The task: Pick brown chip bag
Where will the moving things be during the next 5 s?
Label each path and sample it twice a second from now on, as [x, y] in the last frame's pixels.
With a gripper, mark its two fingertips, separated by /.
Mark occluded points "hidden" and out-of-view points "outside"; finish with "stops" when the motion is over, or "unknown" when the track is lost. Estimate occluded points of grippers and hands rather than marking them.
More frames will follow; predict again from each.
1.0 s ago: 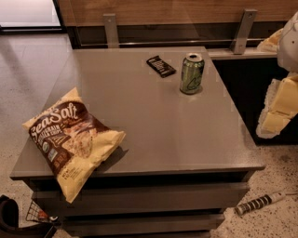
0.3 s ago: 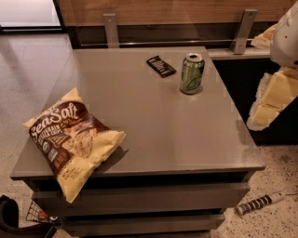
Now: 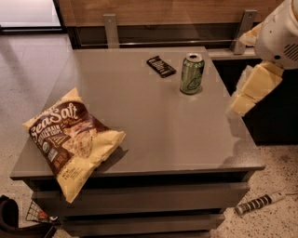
robot gripper with yellow fingers: [231, 115]/[240, 40] [184, 96]/[209, 30] [140, 77]/[174, 15] [129, 78]/[163, 16] [118, 78]/[152, 16] [98, 106]/[124, 42] [77, 137]/[99, 72] [64, 157]/[86, 92] [57, 173]/[77, 109] [50, 178]/[64, 118] [50, 176]/[60, 126]

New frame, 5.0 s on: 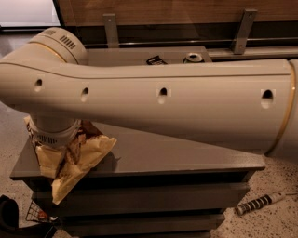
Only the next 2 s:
brown and yellow chip bag: [68, 144] [67, 143] [67, 142] [67, 136] [67, 119]
robot gripper with yellow fingers: [50, 176]/[60, 126] [53, 170]/[58, 144] [54, 166]/[57, 154] [56, 156]/[59, 148] [62, 132]/[64, 124]

